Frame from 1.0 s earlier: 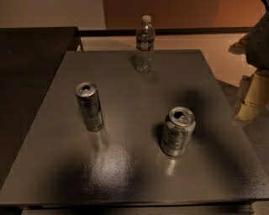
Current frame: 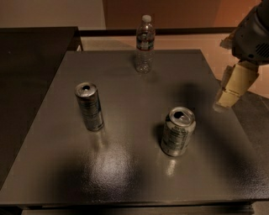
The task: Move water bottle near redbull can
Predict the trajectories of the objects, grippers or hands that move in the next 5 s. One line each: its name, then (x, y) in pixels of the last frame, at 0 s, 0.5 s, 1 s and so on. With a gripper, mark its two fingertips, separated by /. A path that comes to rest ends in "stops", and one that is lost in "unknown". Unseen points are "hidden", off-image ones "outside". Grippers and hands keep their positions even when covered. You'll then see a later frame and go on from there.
robot gripper with tan fingers: (219, 108)/(221, 44) (202, 93)/(214, 36) (183, 81)/(202, 31) (166, 72)/(190, 28) (153, 64)/(179, 26) (145, 58)/(171, 24) (141, 52)/(162, 25) (138, 47)/(153, 28) (139, 42)/(143, 33) (142, 41)/(146, 32) (142, 41)/(147, 31)

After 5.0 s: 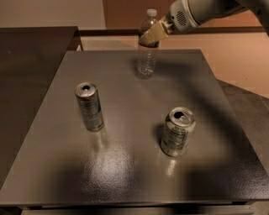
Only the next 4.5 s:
clear plastic water bottle: (148, 43) (145, 50) (141, 58) (136, 66) (130, 77) (125, 82) (122, 86) (121, 88) (121, 89) (121, 91)
robot gripper with tan fingers: (142, 41)/(147, 31) (139, 49)/(144, 36) (136, 58)/(142, 42) (131, 67)/(138, 49) (125, 77)/(132, 58) (121, 83)/(128, 62) (118, 87)/(125, 66) (116, 89)/(124, 68) (116, 92)/(124, 70) (115, 94)/(124, 70)

